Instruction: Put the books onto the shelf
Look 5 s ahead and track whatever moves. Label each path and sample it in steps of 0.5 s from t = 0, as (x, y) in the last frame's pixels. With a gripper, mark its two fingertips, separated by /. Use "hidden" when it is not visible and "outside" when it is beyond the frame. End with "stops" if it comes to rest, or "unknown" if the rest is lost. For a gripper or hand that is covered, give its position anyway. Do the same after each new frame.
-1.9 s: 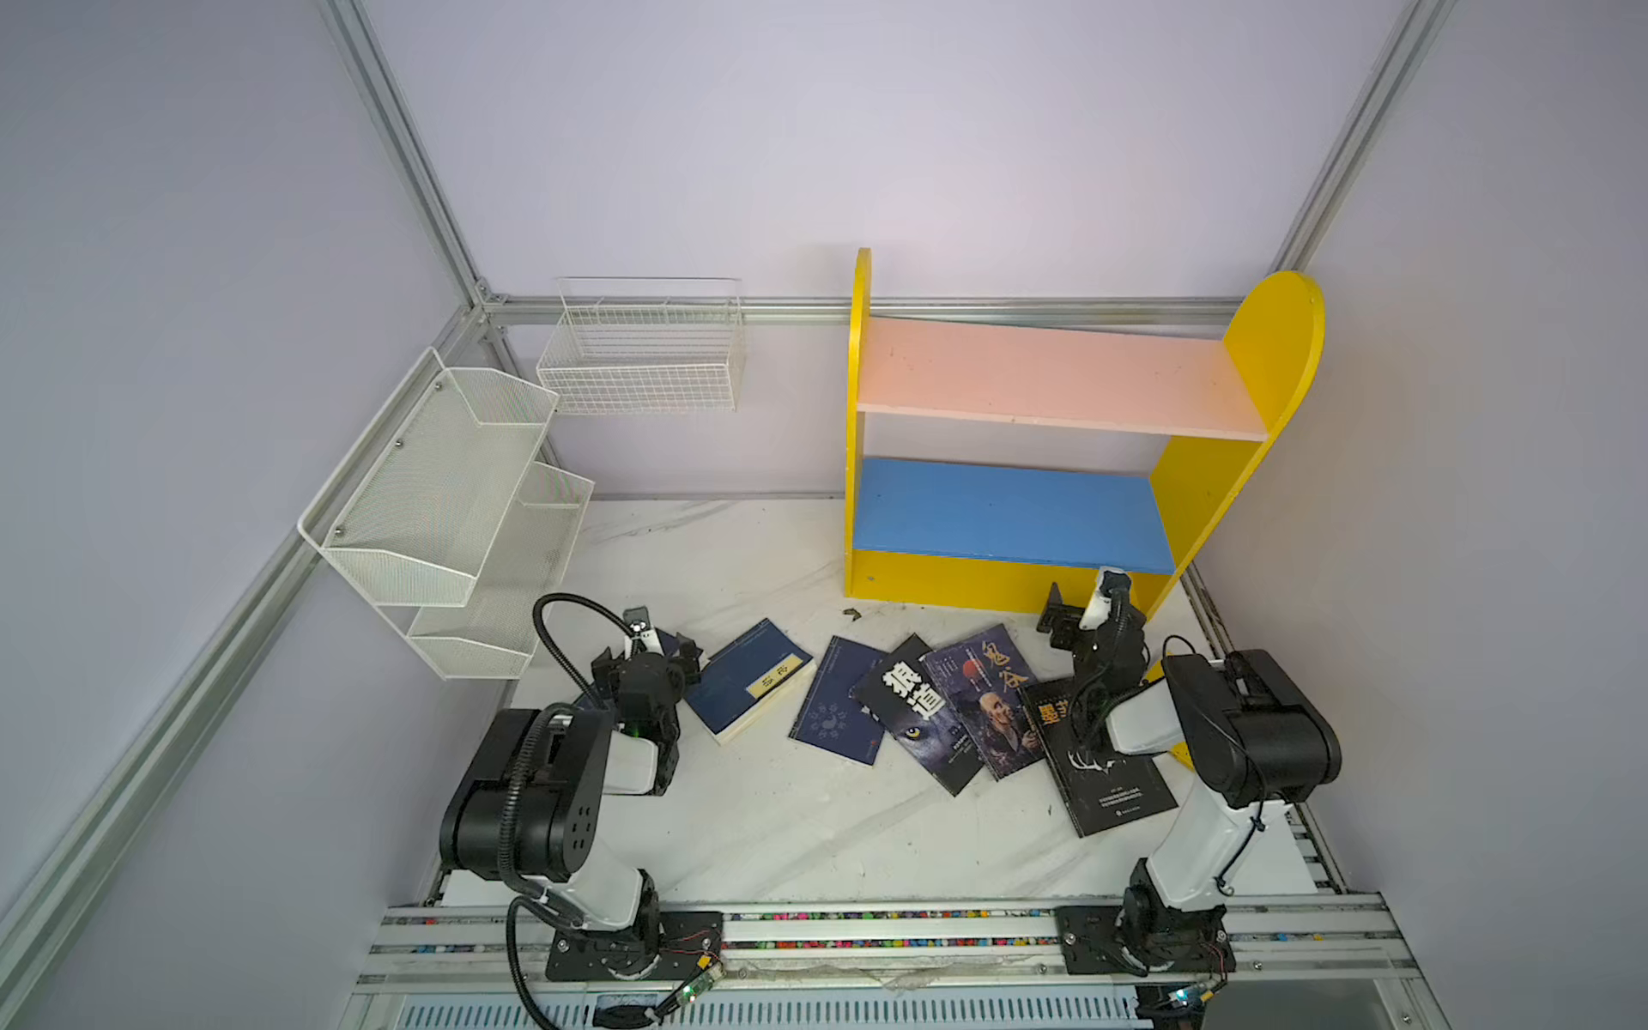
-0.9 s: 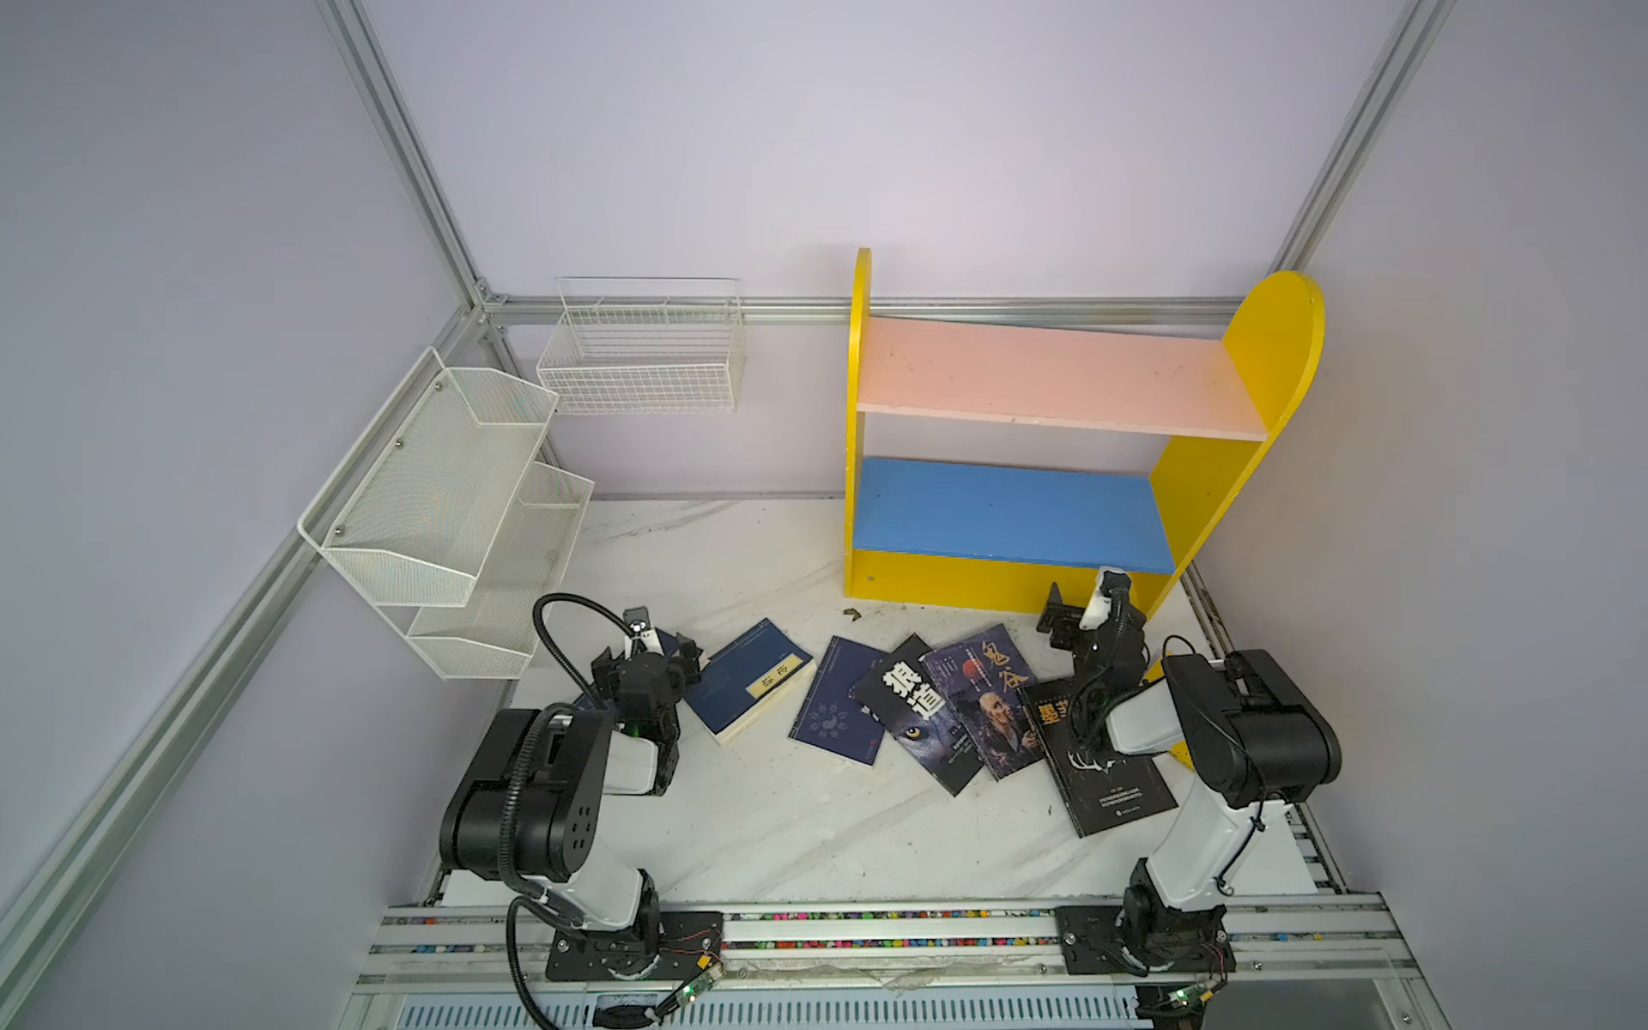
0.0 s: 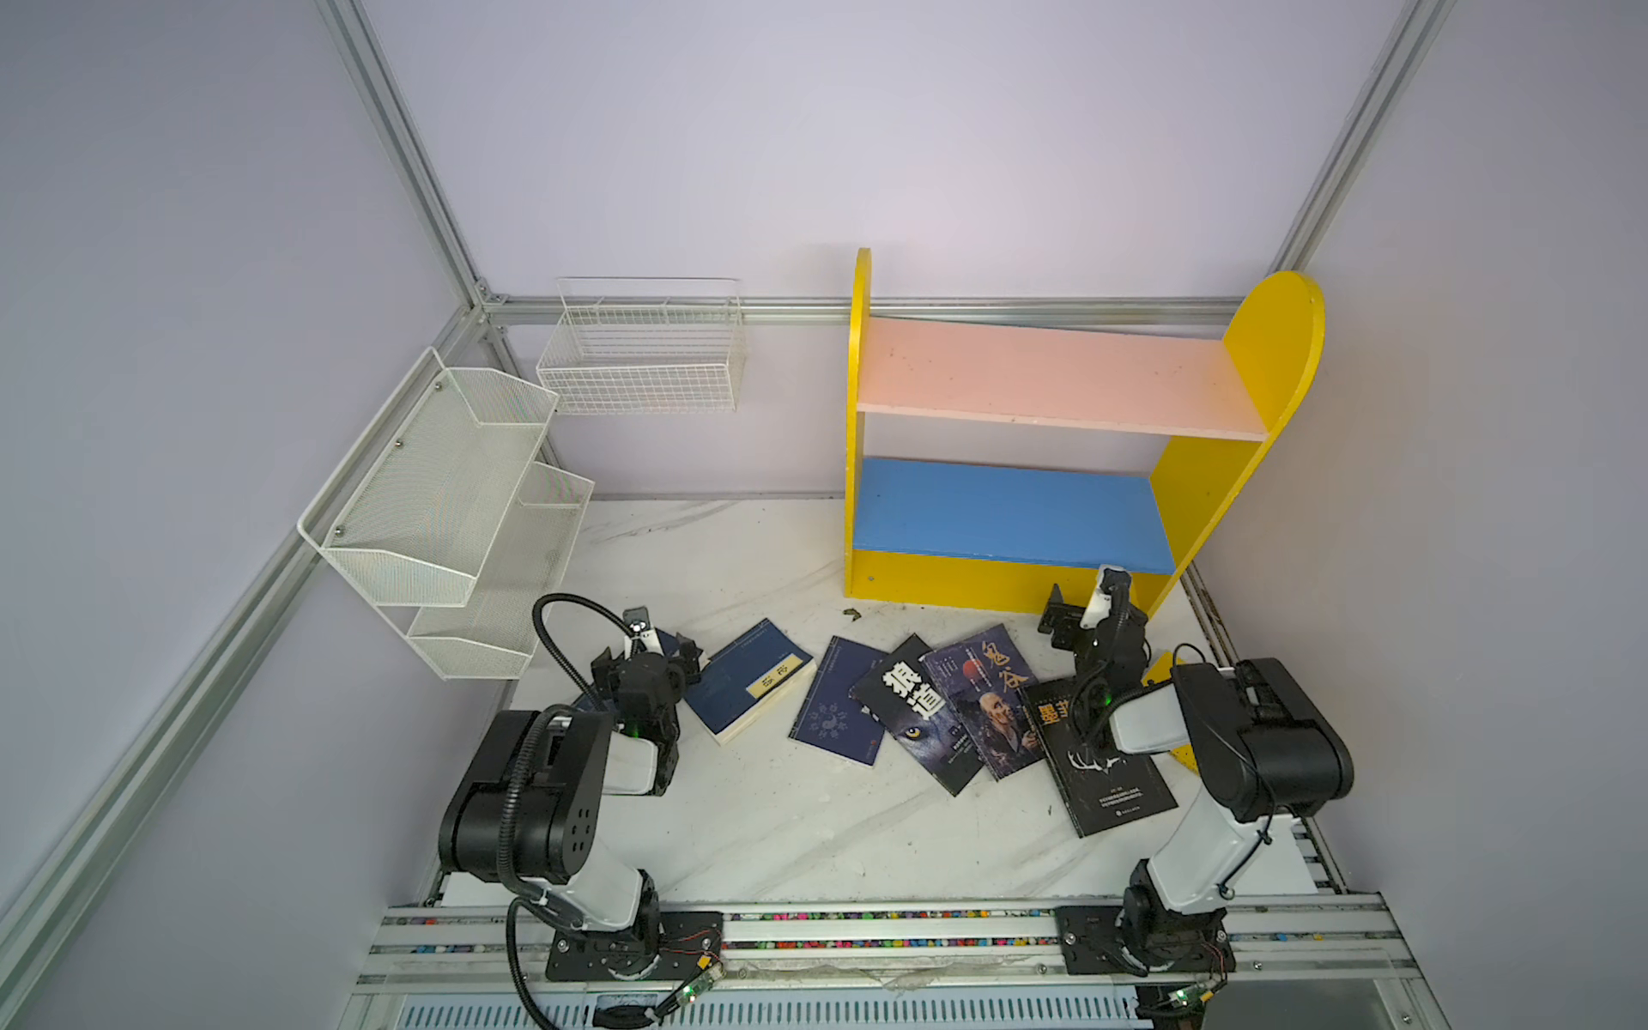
purple portrait-cover book: (991, 700) (991, 700) (991, 700) (991, 700) (991, 700) (991, 700) (996, 698) (980, 679) (955, 592) (942, 516) (944, 488)
robot's left gripper: (613, 649)/(677, 637) (642, 559)/(705, 540) (757, 550)/(795, 526) (781, 561)/(809, 538) (843, 626)/(880, 594) (926, 690)/(971, 661) (955, 684)/(982, 659) (965, 649)/(970, 645) (916, 564)/(922, 560) (913, 473)/(918, 469) (909, 462)/(913, 457)
robot's right gripper: (1056, 586)/(1117, 596) (1044, 523)/(1090, 552) (914, 498)/(948, 525) (916, 502)/(956, 540) (980, 586)/(1036, 615) (997, 650)/(1053, 671) (990, 656)/(1032, 678) (984, 626)/(1022, 649) (1012, 530)/(1047, 561) (1007, 529)/(1028, 568) (993, 524)/(994, 562)

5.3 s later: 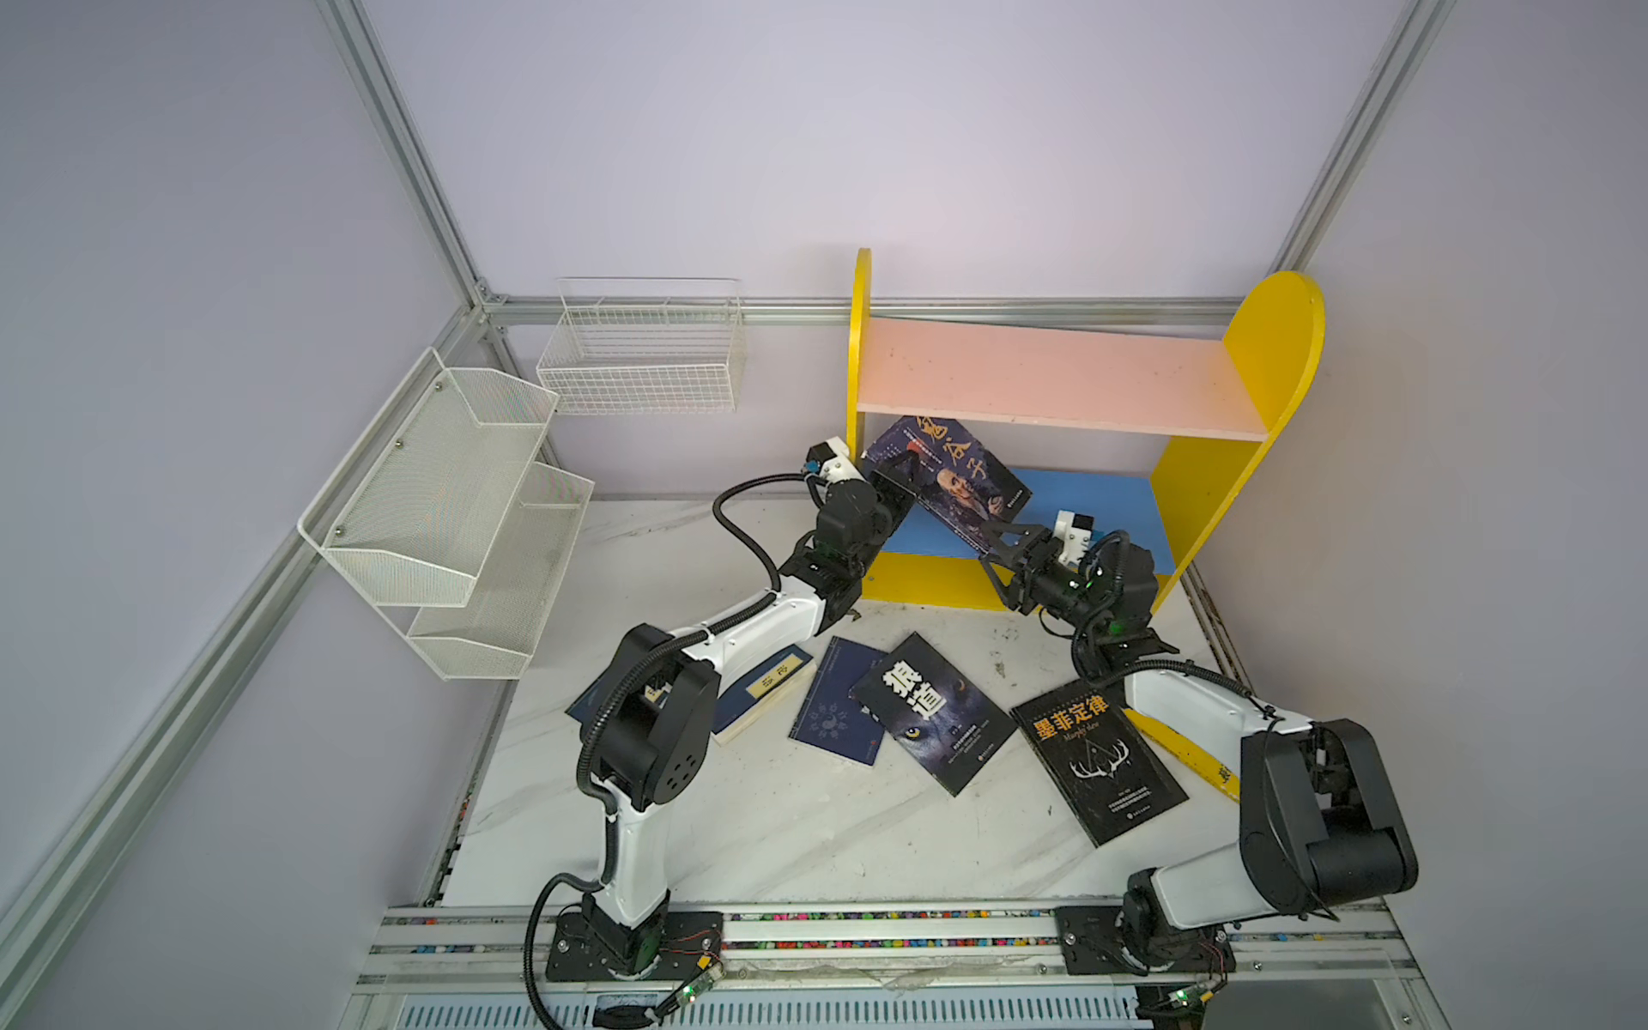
robot's left gripper: (912, 458)/(915, 453) (895, 473)/(913, 442) (803, 507)/(854, 474) (754, 543)/(811, 510) (754, 548)/(811, 516) (767, 556)/(821, 522) (769, 560)/(821, 524) (770, 562)/(822, 525) (767, 572)/(819, 536) (766, 604)/(821, 572) (811, 671)/(858, 638)
robot's right gripper: (983, 526)/(981, 556) (988, 513)/(988, 520) (997, 524)/(1000, 529) (980, 519)/(984, 523) (977, 520)/(981, 524) (979, 526)/(982, 531) (973, 521)/(977, 525) (971, 524)/(983, 533) (983, 511)/(1012, 525) (966, 524)/(999, 536) (980, 607)/(1014, 617)

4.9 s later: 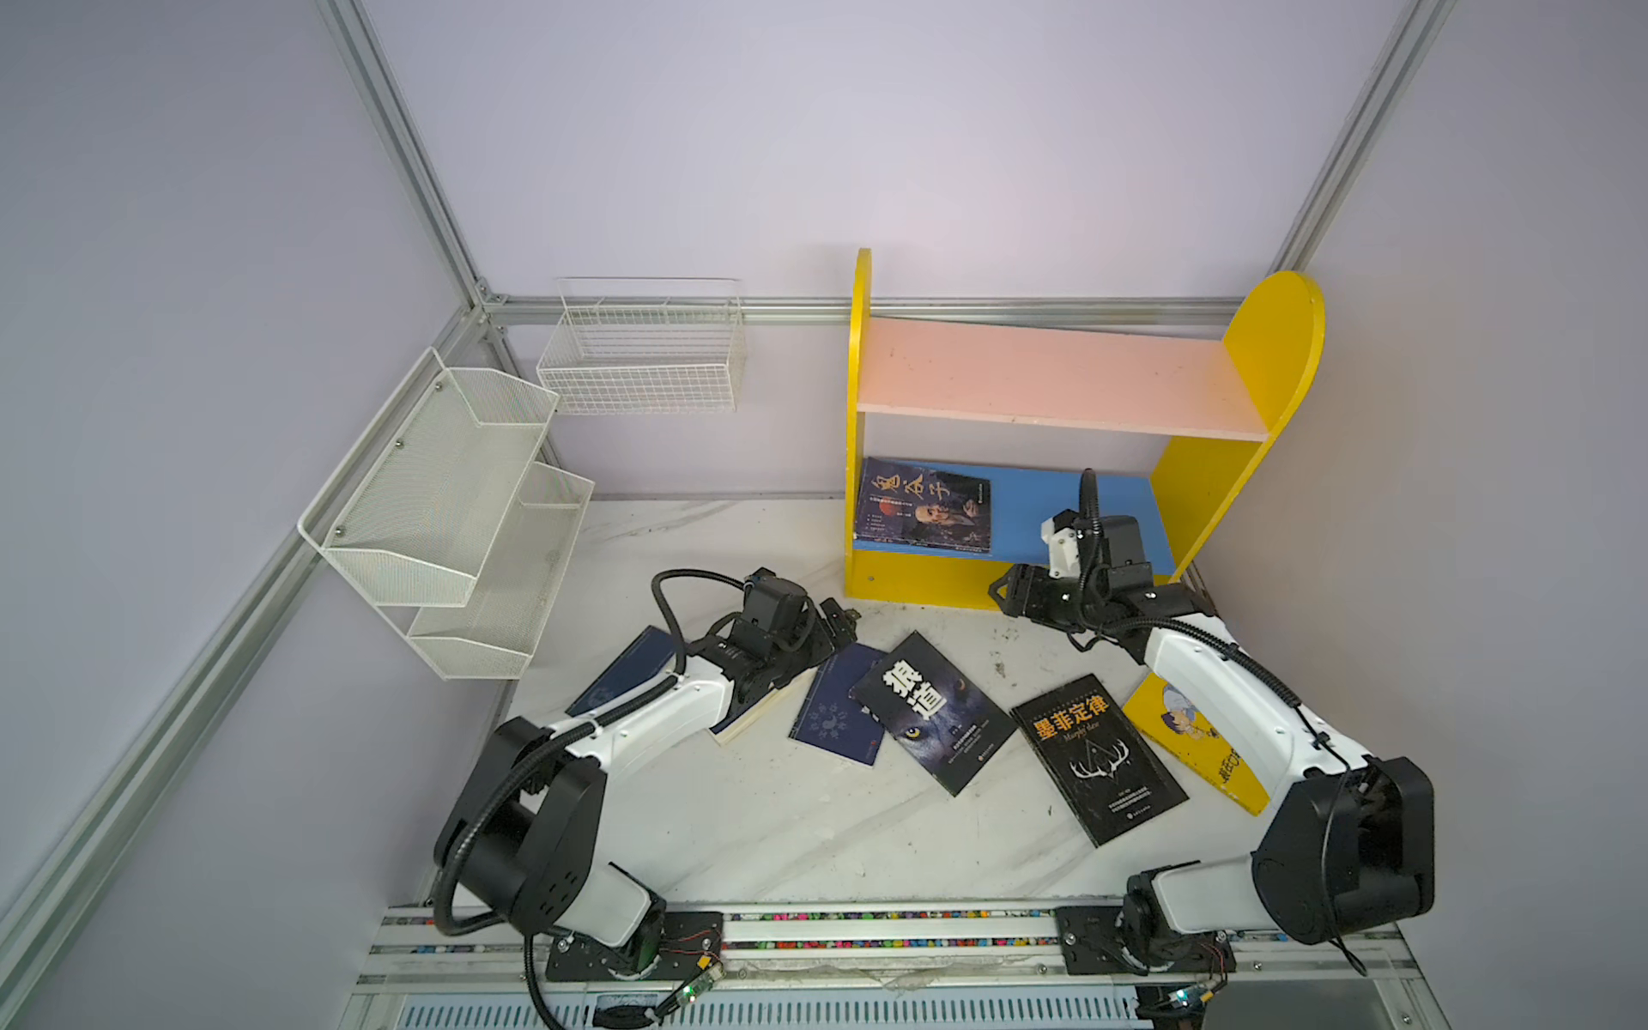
dark wolf-cover book: (935, 711) (937, 707) (939, 702) (930, 694) (930, 596) (934, 524) (937, 499) (939, 488) (942, 482) (956, 486) (943, 493)
robot's left gripper: (806, 654)/(854, 622) (862, 704)/(900, 666) (893, 678)/(910, 656) (891, 678)/(896, 675) (896, 573)/(901, 570) (902, 498)/(906, 494) (899, 478)/(902, 474) (897, 469)/(899, 464) (890, 470)/(896, 458) (796, 524)/(831, 491) (762, 557)/(800, 522)
robot's right gripper: (990, 590)/(1025, 601) (960, 674)/(985, 682) (948, 671)/(968, 678) (939, 666)/(959, 673) (958, 538)/(985, 554) (1010, 546)/(1028, 580) (1003, 556)/(1001, 593) (979, 528)/(972, 556) (969, 527)/(968, 534) (991, 507)/(992, 513) (981, 518)/(983, 523)

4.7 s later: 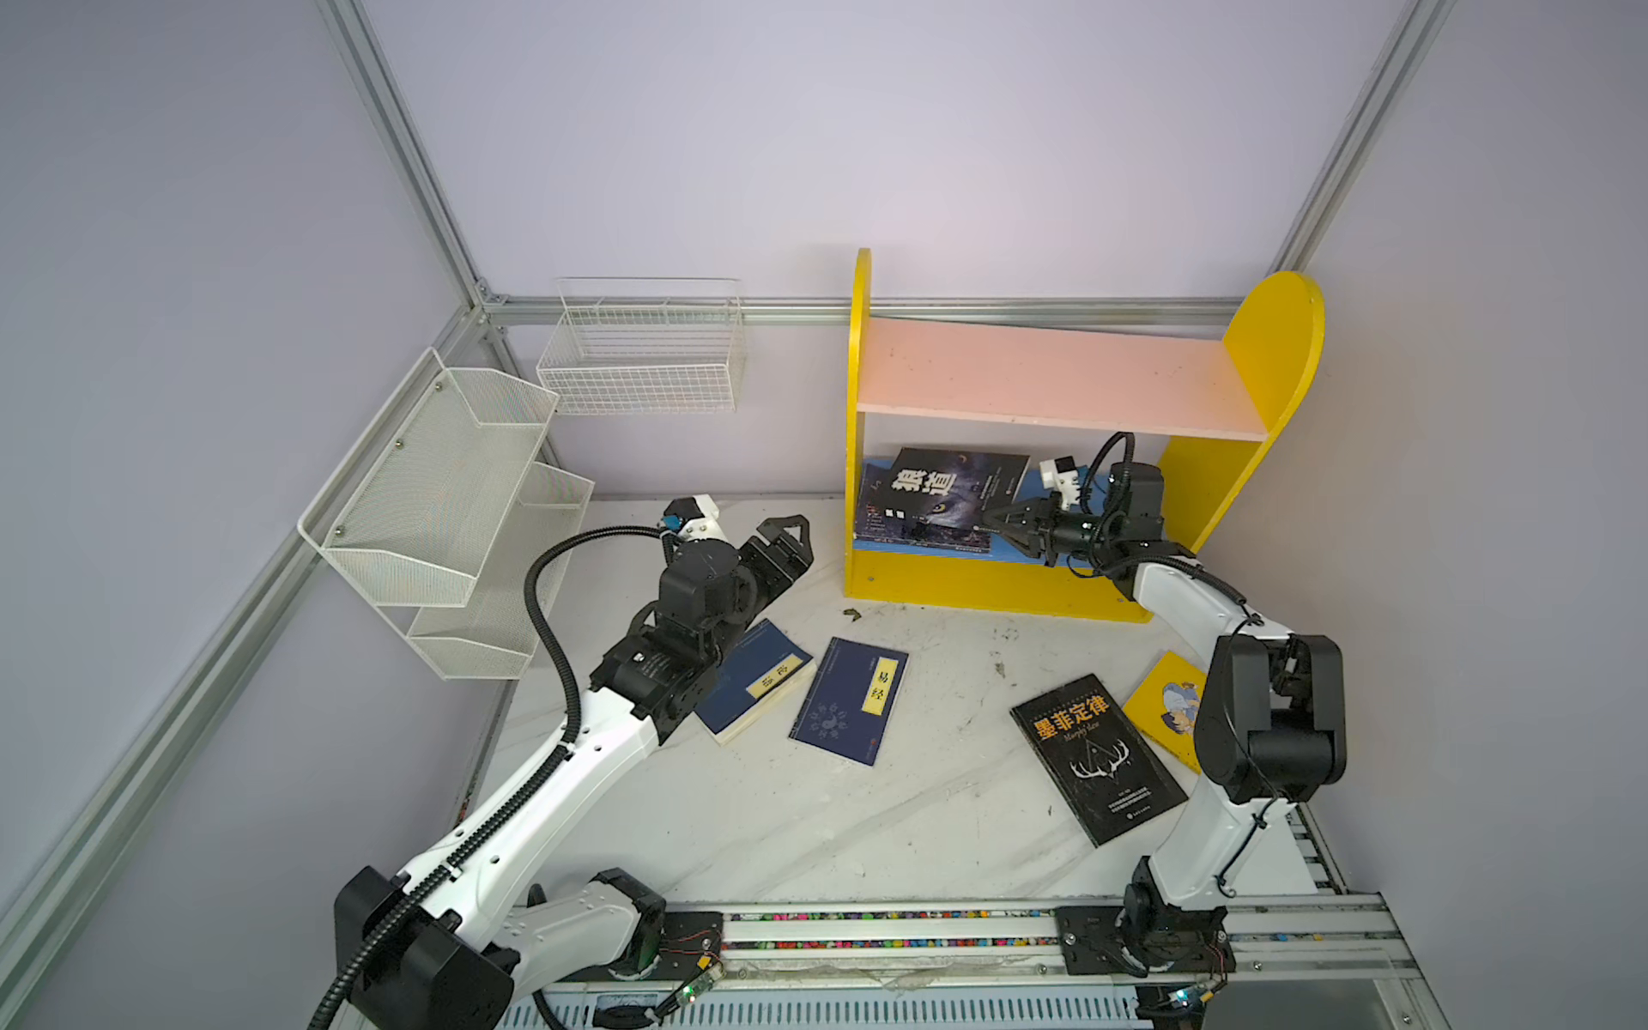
navy book with yellow label: (850, 698) (850, 698) (850, 698) (850, 698) (850, 698) (850, 698) (850, 698) (850, 698) (850, 698) (877, 703) (914, 706)
robot's left gripper: (768, 555)/(805, 520) (763, 560)/(801, 525) (767, 561)/(804, 525) (773, 564)/(809, 527) (774, 564)/(809, 527) (770, 562)/(804, 525) (770, 568)/(804, 530) (772, 602)/(820, 574) (779, 681)/(835, 668) (807, 683)/(859, 668) (854, 707)/(899, 685)
robot's right gripper: (985, 515)/(987, 521) (979, 522)/(981, 526) (971, 529)/(973, 533) (970, 528)/(975, 535) (973, 517)/(994, 530) (982, 517)/(1006, 532) (956, 517)/(988, 532) (986, 562)/(1024, 577) (898, 642)/(932, 653) (884, 659)/(909, 666) (934, 618)/(963, 625)

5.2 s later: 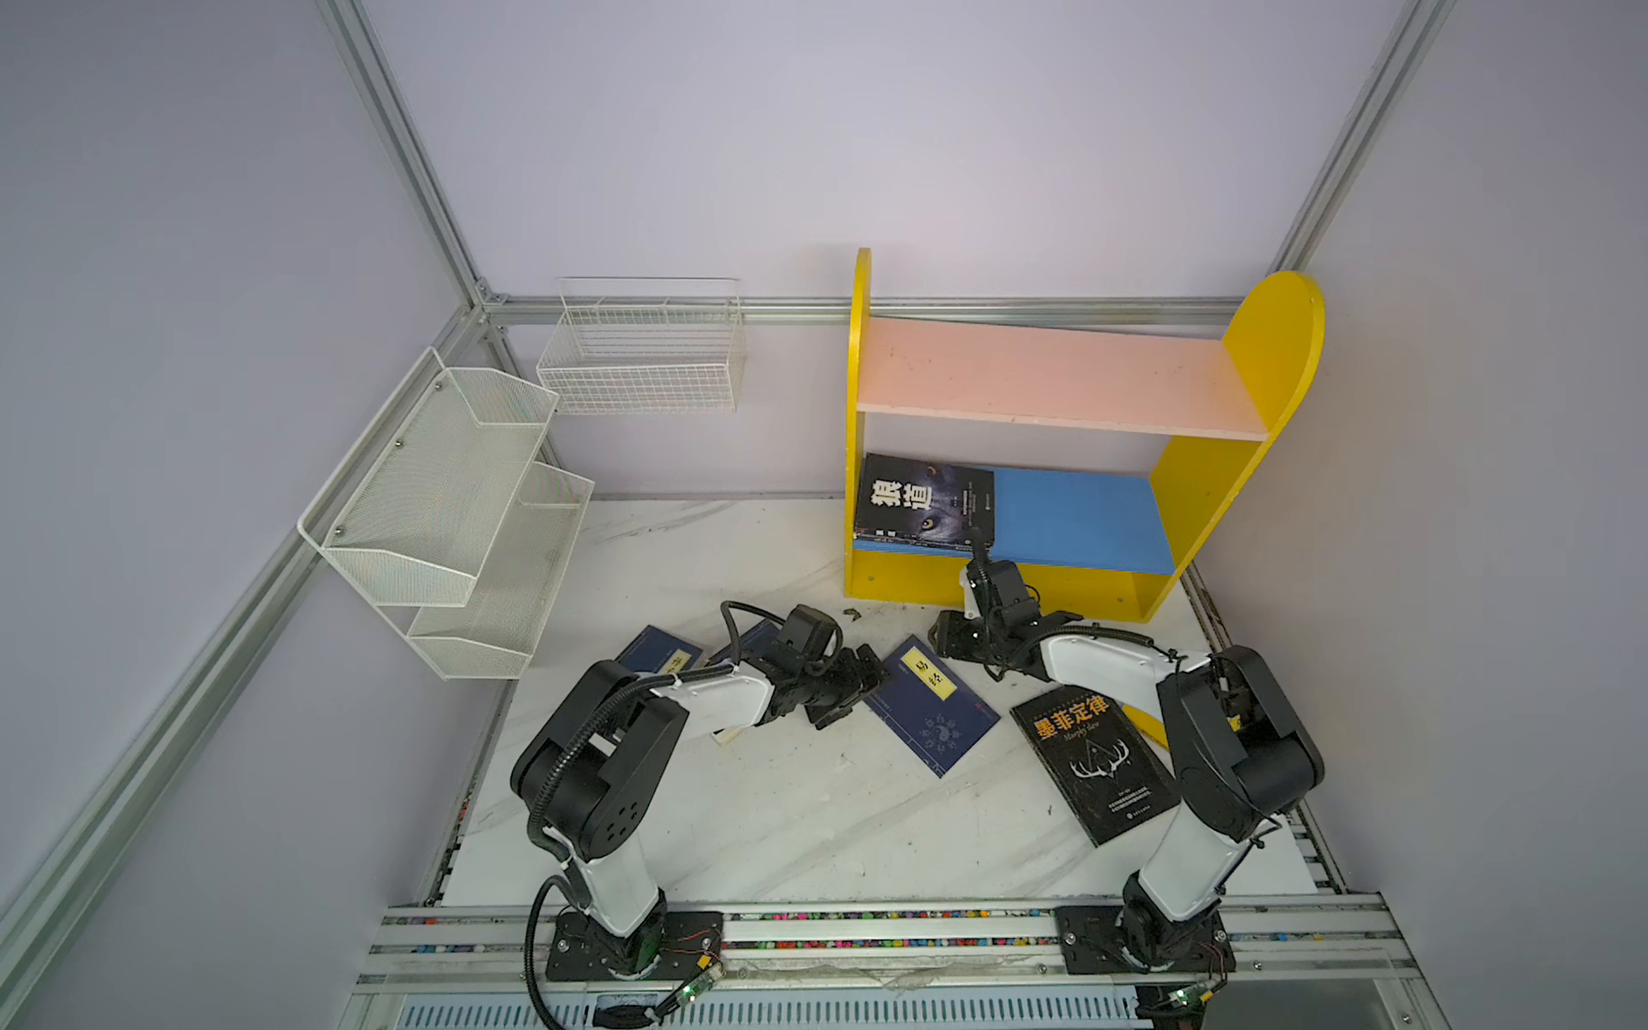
navy book with yellow label: (927, 706) (927, 700) (923, 699) (930, 644) (942, 560) (955, 487) (958, 471) (958, 471) (958, 471) (962, 476) (984, 509)
robot's left gripper: (853, 708)/(893, 679) (886, 693)/(908, 657) (886, 660)/(894, 646) (886, 637)/(889, 634) (917, 481)/(920, 479) (921, 449)/(923, 447) (906, 428)/(908, 425) (909, 432)/(910, 428) (910, 432)/(911, 429) (909, 439)/(911, 434) (848, 471)/(874, 437)
robot's right gripper: (932, 634)/(959, 639) (919, 655)/(931, 656) (904, 659)/(916, 660) (917, 583)/(948, 593) (991, 509)/(1021, 547) (985, 560)/(994, 603) (987, 525)/(980, 556) (1003, 526)/(993, 557) (975, 503)/(969, 528) (971, 505)/(969, 510) (1005, 540)/(1005, 545)

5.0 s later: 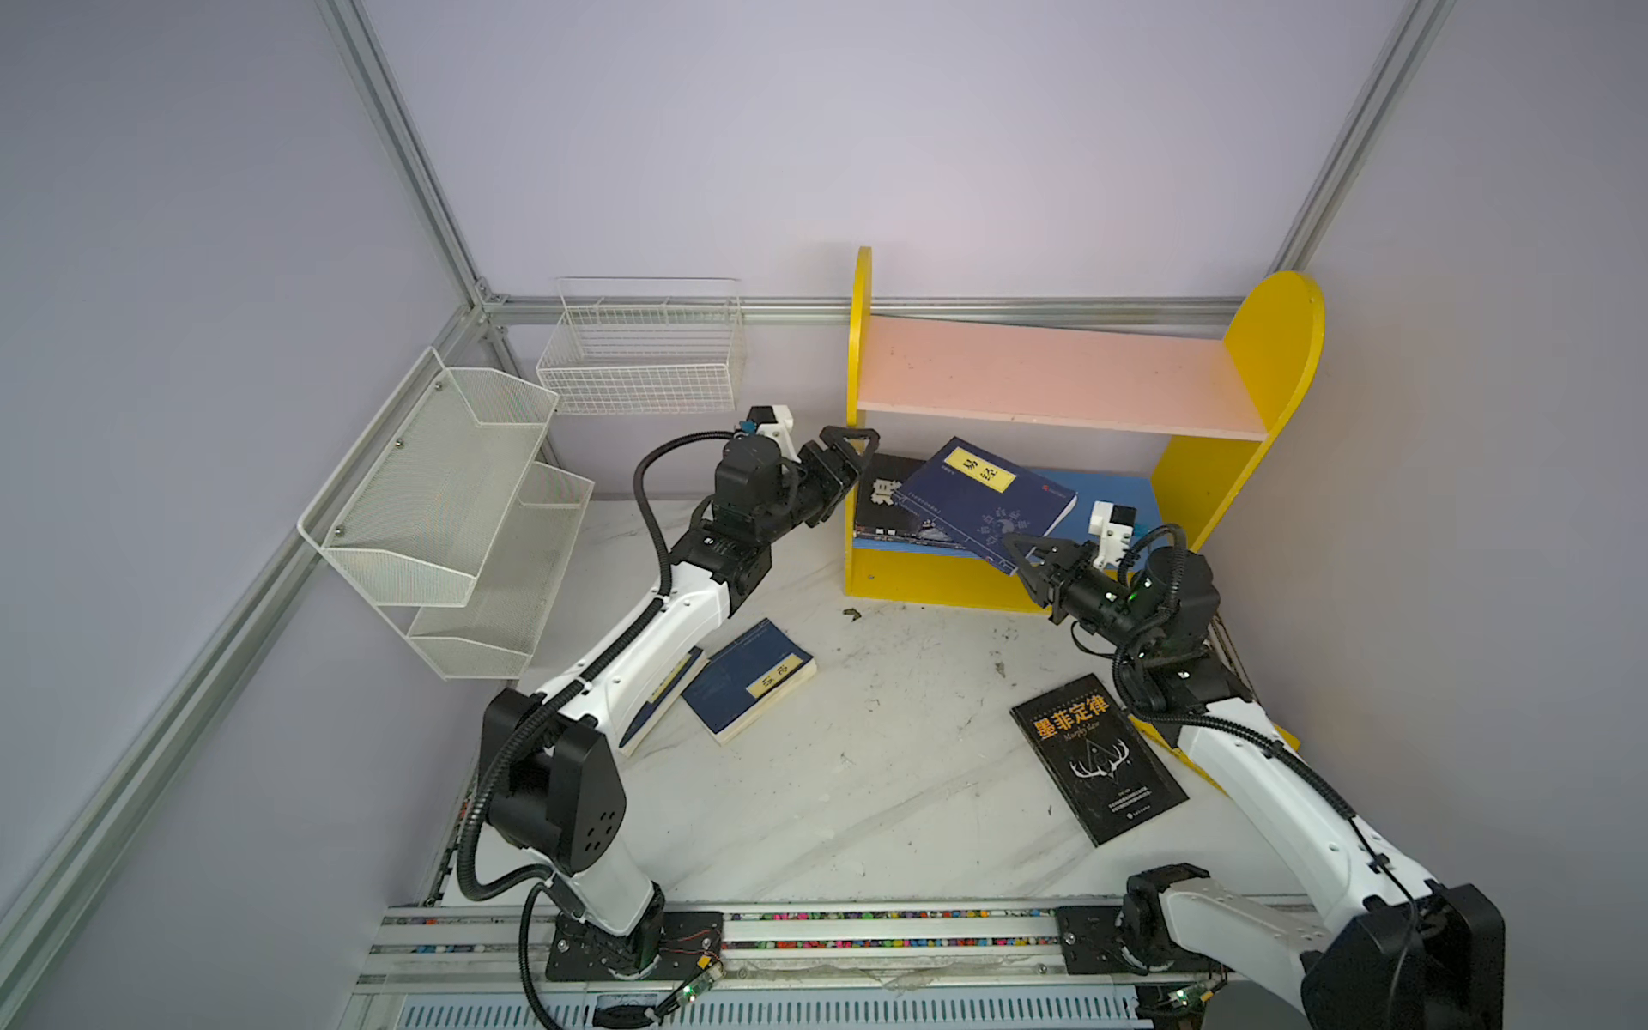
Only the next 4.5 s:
navy book with yellow label: (986, 502) (954, 600) (941, 539) (934, 411) (945, 363) (948, 360) (951, 364) (944, 367) stops
robot's left gripper: (853, 471)/(878, 436) (824, 536)/(858, 506) (807, 533)/(841, 504) (742, 509)/(771, 476) (732, 491)/(762, 461) (736, 493)/(766, 462) (739, 497)/(768, 466) (753, 483)/(784, 454) (794, 413)/(826, 389) (770, 442)/(810, 418)
robot's right gripper: (1005, 539)/(1005, 544) (978, 626)/(981, 631) (978, 570)/(980, 574) (980, 420)/(981, 423) (1000, 375)/(1002, 379) (988, 370)/(992, 382) (1002, 354)/(1023, 373) (1013, 368)/(1038, 381) (980, 375)/(1005, 386) (1006, 405)/(1042, 417)

